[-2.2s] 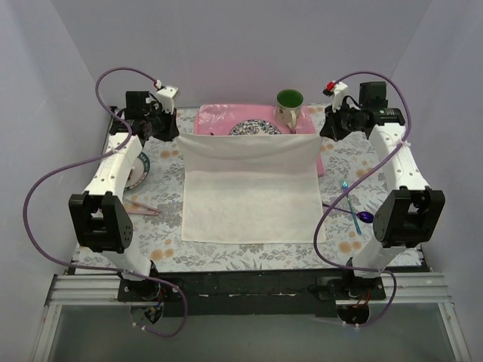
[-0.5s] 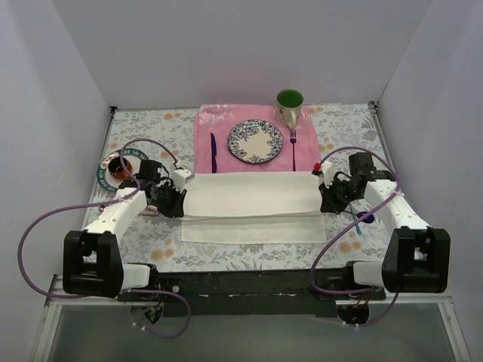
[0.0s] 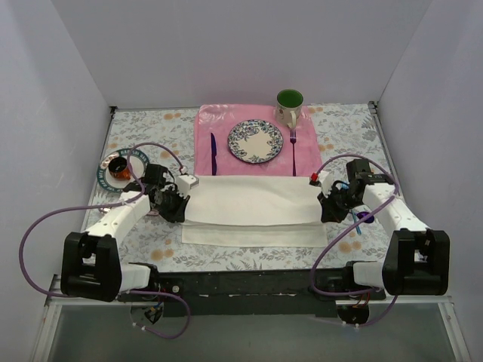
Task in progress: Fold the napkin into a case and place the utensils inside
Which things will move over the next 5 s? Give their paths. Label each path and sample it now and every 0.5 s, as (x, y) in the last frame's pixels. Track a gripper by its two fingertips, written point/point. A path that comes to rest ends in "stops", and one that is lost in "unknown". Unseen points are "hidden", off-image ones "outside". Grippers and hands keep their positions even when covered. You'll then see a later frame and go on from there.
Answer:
robot's left gripper: (183, 219)/(184, 220) (182, 202)/(184, 203) (182, 205)/(183, 206) (182, 217)/(183, 218) (185, 224)/(187, 225) (184, 223)/(185, 224) (185, 214)/(187, 216) (185, 229)/(186, 231) (185, 230)/(186, 231) (184, 229)/(186, 231) (186, 217)/(187, 218)
robot's right gripper: (322, 220)/(322, 220) (324, 217)/(324, 217) (325, 224)/(325, 224) (321, 237)/(321, 237) (321, 237)/(321, 237) (320, 228)/(320, 228) (324, 225)/(324, 225) (322, 233)/(322, 233) (322, 237)/(322, 237) (322, 236)/(322, 236) (324, 227)/(324, 227)

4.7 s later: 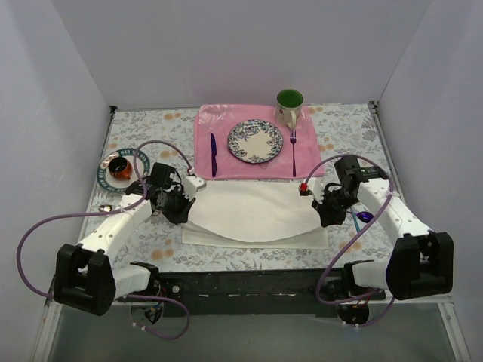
robot's left gripper: (186, 220)/(187, 221) (185, 218)/(187, 219) (184, 228)/(185, 229) (184, 219)/(185, 220) (182, 228)/(183, 230) (182, 233)/(184, 236) (182, 220)/(189, 228) (183, 199)/(193, 204) (175, 191)/(185, 192) (174, 192)/(183, 193) (184, 204)/(190, 208)
robot's right gripper: (322, 225)/(322, 225) (324, 233)/(324, 233) (323, 237)/(323, 237) (323, 230)/(323, 230) (324, 239)/(324, 239) (322, 240)/(323, 239) (320, 230)/(322, 221) (320, 213)/(323, 210) (320, 199)/(322, 197) (320, 194)/(324, 192) (324, 189)/(324, 189)

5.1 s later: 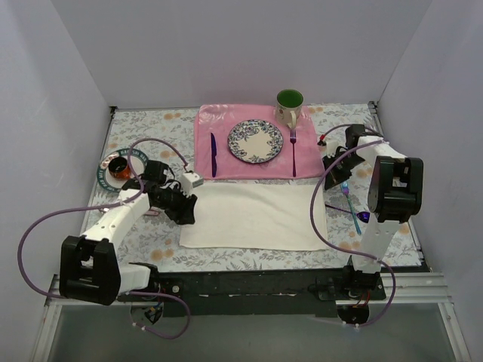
robot's left gripper: (189, 216)/(194, 221) (187, 211)/(193, 216) (172, 181)/(179, 181) (177, 183)/(184, 184) (189, 181)/(194, 183) (190, 184)/(191, 185) (189, 183)/(191, 184) (189, 183)/(191, 184) (186, 181)/(190, 182) (179, 186)/(188, 192) (178, 213)/(185, 220)
robot's right gripper: (325, 188)/(325, 188) (333, 197)/(337, 195) (326, 193)/(334, 189) (322, 188)/(330, 184) (322, 189)/(324, 188) (324, 186)/(324, 186) (321, 180)/(322, 179) (317, 191)/(317, 191) (316, 188)/(316, 188) (312, 199)/(314, 196) (320, 237)/(323, 233)

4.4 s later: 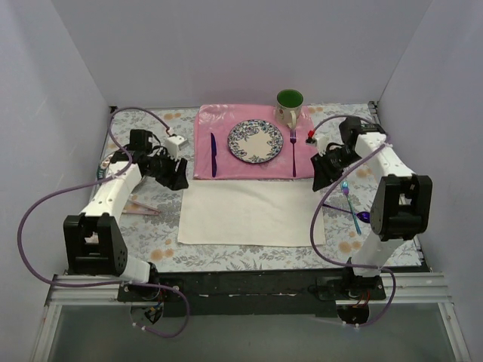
robot's left gripper: (179, 180)/(188, 186) (178, 212)/(185, 220) (175, 205)/(185, 212) (175, 198)/(186, 203) (174, 197)/(186, 202) (174, 197)/(185, 202) (174, 201)/(185, 208) (175, 218)/(184, 226) (183, 210)/(192, 217) (194, 212)/(201, 222) (233, 199)/(237, 213)
robot's right gripper: (313, 191)/(315, 189) (320, 239)/(322, 235) (318, 234)/(322, 231) (319, 235)/(323, 233) (320, 233)/(320, 233) (320, 229)/(320, 229) (323, 233)/(323, 233) (323, 230)/(324, 229) (318, 204)/(320, 202) (316, 191)/(319, 189) (317, 191)/(319, 191)

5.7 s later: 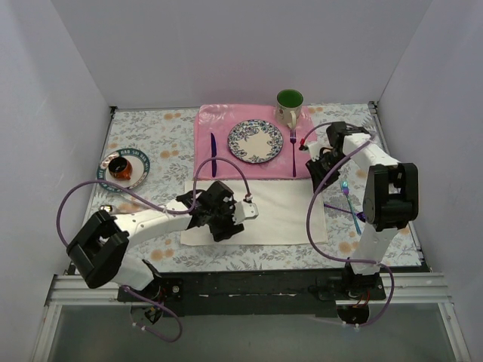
robot's left gripper: (227, 225)/(230, 237) (211, 230)/(213, 242) (207, 235)/(209, 248) (181, 207)/(186, 218) (170, 222)/(171, 237) (176, 231)/(177, 247) (175, 226)/(177, 242) (175, 225)/(177, 241) (177, 231)/(178, 249) (179, 233)/(180, 244) (183, 234)/(183, 238)
robot's right gripper: (315, 194)/(316, 193) (313, 217)/(315, 216) (316, 226)/(317, 224) (273, 165)/(275, 162) (214, 172)/(216, 166) (193, 180)/(195, 173) (188, 183)/(190, 175) (190, 188)/(192, 179) (189, 184)/(189, 184) stops

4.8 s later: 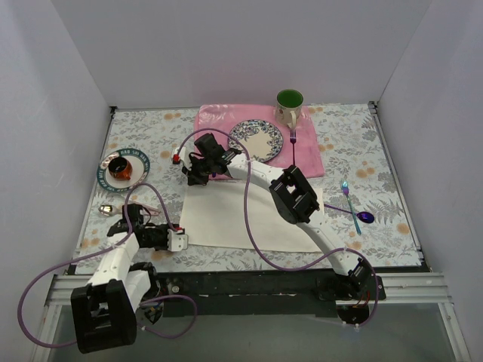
white cloth napkin: (252, 217) (251, 217) (247, 216) (244, 215) (244, 214) (244, 214) (242, 214) (238, 213) stops
robot's left gripper: (182, 233)/(182, 241) (181, 236)/(181, 238) (173, 230)/(173, 232) (173, 225)/(173, 227) (172, 227)/(172, 240) (173, 234)/(173, 237) (170, 231)/(170, 233) (168, 218)/(168, 220) (166, 221)/(167, 234) (150, 207)/(157, 216) (154, 199)/(163, 202)
robot's right gripper: (188, 184)/(188, 184) (188, 184)/(188, 184) (183, 184)/(183, 184) (178, 177)/(178, 177) (177, 176)/(177, 176) (177, 176)/(177, 176) (176, 175)/(176, 175) (174, 171)/(174, 171) stops

